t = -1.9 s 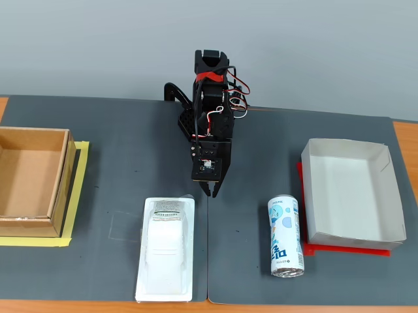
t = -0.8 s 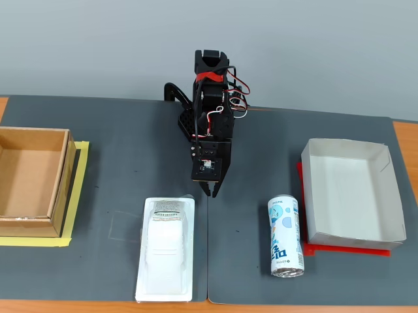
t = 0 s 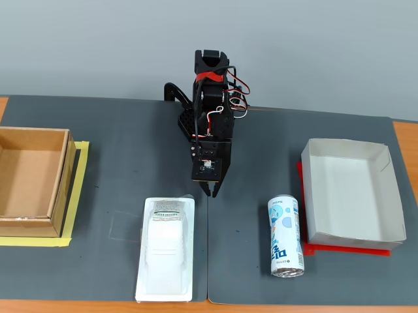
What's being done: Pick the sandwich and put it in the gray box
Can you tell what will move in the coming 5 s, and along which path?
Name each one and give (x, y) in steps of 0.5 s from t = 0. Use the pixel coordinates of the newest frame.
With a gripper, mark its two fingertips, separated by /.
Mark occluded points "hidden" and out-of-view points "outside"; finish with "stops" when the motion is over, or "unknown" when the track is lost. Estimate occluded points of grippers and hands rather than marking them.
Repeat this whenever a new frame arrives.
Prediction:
gripper: (210, 198)/(210, 198) (210, 198)/(210, 198) (211, 197)/(210, 197) (216, 192)/(215, 192) (202, 196)/(202, 196) (178, 208)/(178, 208) (174, 216)/(174, 216) (178, 214)/(177, 214) (181, 216)/(152, 214) (187, 219)/(151, 218) (190, 227)/(155, 227)

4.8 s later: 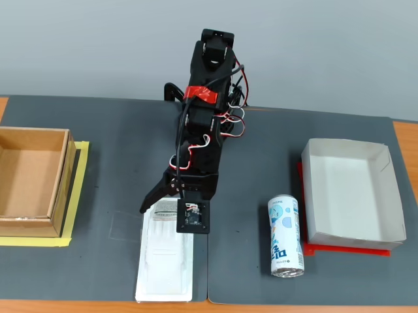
white packaged sandwich: (166, 248) (166, 249) (166, 249) (166, 249) (166, 250) (168, 246) (213, 247) (293, 225) (344, 198) (378, 177) (377, 183)
gripper: (190, 221)/(155, 221) (190, 231)/(155, 232) (182, 239)/(148, 239) (179, 242)/(154, 242) (172, 241)/(164, 241) (180, 234)/(171, 234) (217, 227)/(208, 228) (291, 205)/(284, 208) (354, 176)/(349, 181) (378, 152)/(372, 158) (380, 160)/(376, 166)

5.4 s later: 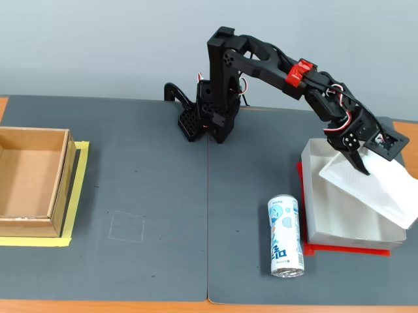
white packaged sandwich: (372, 185) (372, 197) (368, 207) stops
gripper: (377, 163)/(373, 169) (379, 171)/(375, 177) (379, 171)/(370, 185) (384, 166)/(375, 181) (356, 181)/(356, 182) (282, 198)/(281, 198) (228, 197)/(228, 197) (211, 196)/(210, 196) stops

